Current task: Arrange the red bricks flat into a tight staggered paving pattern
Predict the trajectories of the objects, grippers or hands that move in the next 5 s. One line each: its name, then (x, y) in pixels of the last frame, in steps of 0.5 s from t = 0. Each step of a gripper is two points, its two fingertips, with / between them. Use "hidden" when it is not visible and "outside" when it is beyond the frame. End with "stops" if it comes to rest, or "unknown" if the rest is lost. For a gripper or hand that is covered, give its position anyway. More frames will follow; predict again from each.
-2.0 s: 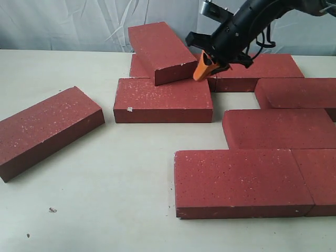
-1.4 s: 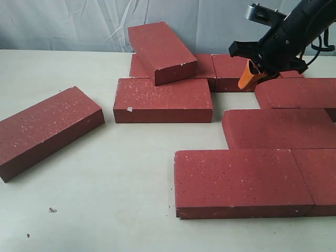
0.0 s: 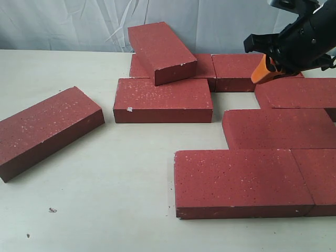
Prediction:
red brick with white chip: (163, 100) (163, 100) (163, 100) (163, 100) (163, 100) (171, 100) (180, 100) (191, 100) (211, 100) (219, 100) (219, 100)
robot's left gripper: outside outside (3, 78)/(3, 78) (91, 82)/(91, 82) (109, 90)/(109, 90) (119, 102)/(120, 102) (131, 100)/(131, 100) (140, 105)/(141, 105) (162, 104)/(163, 104) (171, 103)/(171, 103) (150, 106)/(150, 106)

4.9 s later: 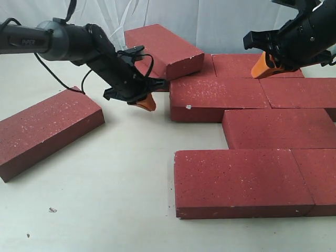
red brick: (163, 54) (163, 54) (163, 54) (163, 54) (163, 54) (164, 53) (164, 50) (163, 47) (158, 77) (148, 116) (142, 130)
robot's left gripper: (154, 108)/(155, 108) (157, 101)/(157, 101) (183, 94)/(183, 94) (148, 55)/(149, 55) (135, 55)/(135, 55) (142, 70)/(142, 70) (145, 71)/(145, 71) (140, 68)/(140, 68) (127, 80)/(127, 80) (92, 128)/(92, 129) (47, 106)/(47, 106)
robot's right gripper: (255, 74)/(255, 74) (255, 64)/(255, 64) (246, 79)/(246, 79) (231, 40)/(231, 40) (211, 36)/(211, 36) (199, 58)/(199, 58) (191, 67)/(191, 67) (183, 57)/(183, 57) (179, 85)/(179, 85) (144, 162)/(144, 162) (107, 166)/(107, 166)

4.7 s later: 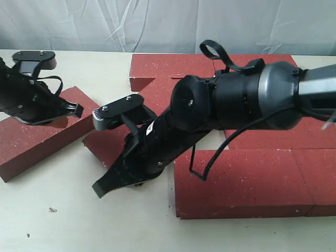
red brick: (142, 130) (142, 130) (142, 130) (142, 130) (142, 130) (142, 130) (142, 130) (142, 130) (142, 130) (138, 132) (130, 137)
robot's left gripper: (65, 123)/(66, 123) (43, 106)/(43, 106) (43, 138)/(43, 138) (44, 136)/(44, 136) (44, 134)/(44, 134) (45, 133)/(46, 133) (44, 126)/(44, 126) (29, 103)/(29, 103) outside outside (36, 102)/(37, 102)
robot's right gripper: (118, 182)/(118, 182) (137, 122)/(137, 122) (203, 79)/(203, 79) (212, 93)/(212, 93) (179, 142)/(179, 142) (135, 175)/(135, 175) (102, 176)/(102, 176) (177, 57)/(177, 57) (202, 51)/(202, 51) (194, 65)/(194, 65) (190, 96)/(190, 96)

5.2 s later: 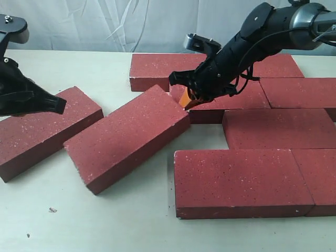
red brick: (128, 139) (119, 146) (111, 153) (108, 153) (109, 148) (109, 142) (111, 139) (111, 138) (111, 138) (112, 138) (115, 136)
speckled red brick: (42, 131) (42, 131) (42, 131) (42, 127) (43, 120) (45, 112) stops
robot's left gripper: (42, 105)/(42, 105) (22, 109)/(22, 109) (62, 169)/(62, 169) (76, 198)/(76, 199) (54, 176)/(54, 177) (63, 163)/(63, 164) (74, 151)/(74, 151) (40, 97)/(41, 97) (38, 131)/(39, 131) (53, 135)/(53, 135) (61, 134)/(61, 134)
robot's right gripper: (180, 109)/(180, 109) (143, 139)/(143, 139) (141, 118)/(141, 118) (145, 113)/(145, 113) (144, 107)/(144, 107) (145, 107)/(145, 107) (145, 114)/(145, 114) (147, 132)/(147, 132) (144, 151)/(144, 151) (134, 166)/(134, 166) (144, 163)/(144, 163)

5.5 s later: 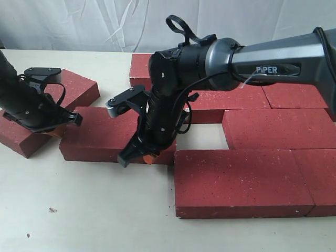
red brick: (119, 134) (119, 135) (124, 136) (137, 137) (149, 137) (162, 136) (172, 136) (175, 136) stops
robot's left gripper: (68, 137)/(69, 138) (61, 143)/(61, 143) (68, 146)/(69, 146) (79, 148)/(79, 148) (92, 150)/(92, 150) (105, 149)/(106, 149) (117, 148)/(117, 148) (121, 154)/(121, 154) (123, 152)/(123, 152) (113, 145)/(113, 145) (84, 99)/(84, 99)
robot's right gripper: (148, 161)/(148, 161) (152, 160)/(152, 160) (134, 156)/(134, 156) (128, 138)/(128, 138) (161, 118)/(161, 118) (162, 116)/(162, 116) (162, 115)/(162, 115) (161, 113)/(161, 113) (161, 111)/(161, 111) stops

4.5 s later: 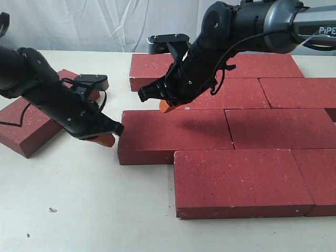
speckled red brick: (45, 112) (45, 112) (45, 112) (45, 112) (45, 112) (45, 112) (44, 113) (44, 113) (38, 114) (24, 124) (22, 127)
robot's left gripper: (113, 145)/(113, 145) (84, 99)/(84, 99) (46, 82)/(46, 82) (35, 88)/(55, 89) (29, 100)/(48, 100) (34, 101)/(52, 106) (34, 88)/(51, 94) (41, 79)/(59, 74) (46, 96)/(64, 96) (31, 99)/(48, 106) (41, 104)/(60, 101)

